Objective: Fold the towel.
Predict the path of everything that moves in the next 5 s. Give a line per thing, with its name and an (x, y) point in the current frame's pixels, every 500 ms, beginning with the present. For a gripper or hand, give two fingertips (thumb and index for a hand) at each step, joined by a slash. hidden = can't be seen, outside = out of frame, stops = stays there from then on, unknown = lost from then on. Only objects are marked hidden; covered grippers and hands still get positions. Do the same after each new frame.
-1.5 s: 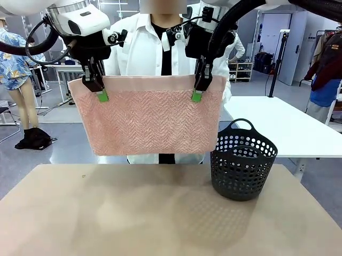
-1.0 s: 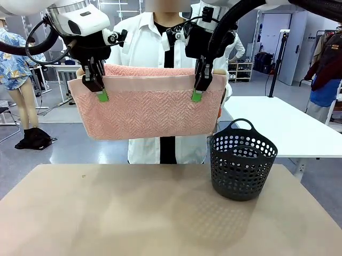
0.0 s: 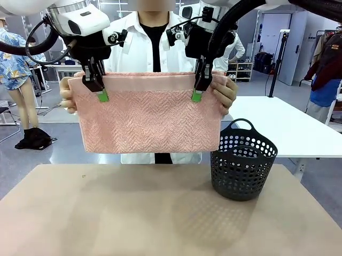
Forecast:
pink towel: (150, 113) (149, 111) (149, 109) (149, 107) (149, 109) (145, 138) (141, 174) (135, 188) (141, 190) (155, 191) (155, 192)
hand on the left: (82, 74)/(73, 86) (80, 74)/(77, 86) (78, 74)/(81, 86) (76, 75)/(85, 87) (76, 77)/(89, 89) (87, 115)/(91, 123) (100, 163)/(93, 166) (105, 175)/(93, 179) (136, 155)/(127, 170) (172, 167)/(172, 183) (160, 166)/(157, 175)
hand on the right: (214, 73)/(212, 84) (215, 73)/(211, 84) (216, 74)/(210, 84) (216, 75)/(209, 85) (211, 78)/(204, 87) (199, 115)/(198, 121) (186, 160)/(193, 163) (176, 179)/(184, 182) (173, 183)/(178, 186) (174, 175)/(179, 183) (171, 166)/(177, 180)
robot's left gripper: (106, 100)/(106, 99) (104, 104)/(107, 94) (104, 103)/(108, 91) (100, 100)/(106, 83) (76, 61)/(77, 47) outside outside outside stops
robot's right gripper: (195, 100)/(195, 101) (195, 97)/(196, 103) (195, 86)/(197, 101) (198, 81)/(200, 96) (220, 39)/(217, 52) outside outside outside stops

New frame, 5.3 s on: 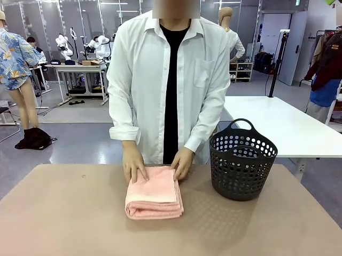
pink towel: (154, 194) (154, 208) (154, 216) stops
black perforated basket: (242, 163) (242, 163) (242, 163) (241, 158) (237, 146) (236, 134) (251, 118) (266, 102) stops
hand on the left: (148, 180)/(134, 182) (145, 187)/(132, 193) (151, 174)/(144, 180) (167, 148)/(168, 152) (181, 148)/(180, 154) (196, 148)/(194, 154) (215, 146)/(211, 152) (234, 144)/(228, 150) (231, 146)/(225, 153) (230, 149)/(224, 155) (228, 149)/(223, 156)
hand on the right: (172, 167)/(175, 180) (181, 167)/(187, 177) (196, 157)/(199, 166) (214, 137)/(212, 146) (221, 122)/(225, 129) (229, 109)/(236, 113) (239, 98)/(242, 103) (250, 87)/(248, 93) (241, 99)/(241, 106) outside outside
robot's left gripper: outside outside outside outside outside outside outside outside (32, 108)/(23, 113) (93, 157)/(83, 166) (112, 175)/(102, 182)

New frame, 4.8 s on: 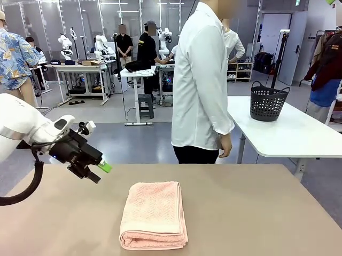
pink towel: (154, 216) (154, 216) (154, 216) (154, 216) (154, 216) (154, 216) (157, 217) (162, 218) (156, 216) (149, 215) (126, 212)
hand on the left: (230, 150)/(224, 157) (226, 148)/(221, 154) (223, 145)/(217, 152) (219, 143)/(214, 150) (218, 144)/(212, 151) (216, 145)/(211, 152) (218, 147)/(213, 154) (220, 145)/(215, 152) (219, 145)/(214, 152) stops
robot's left gripper: (110, 172)/(100, 181) (112, 174)/(101, 182) (113, 173)/(101, 183) (121, 176)/(107, 186) (128, 189)/(114, 198) (137, 191)/(123, 202) (141, 202)/(139, 204) (142, 200)/(141, 201) (141, 200)/(141, 200) (133, 200)/(133, 201) (102, 196)/(101, 196)

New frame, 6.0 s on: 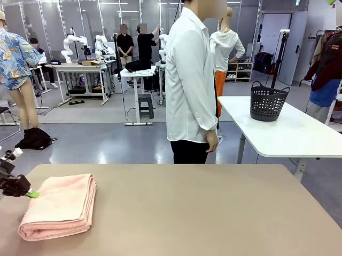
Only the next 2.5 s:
pink towel: (60, 207) (58, 205) (55, 202) stops
hand on the left: (217, 145)/(212, 151) (217, 144)/(212, 151) (218, 144)/(213, 151) (220, 144)/(215, 151) (222, 143)/(217, 151) (224, 143)/(219, 150)
robot's left gripper: (38, 197)/(38, 198) (31, 191)/(30, 191) (40, 180)/(32, 185) (39, 179)/(27, 186) stops

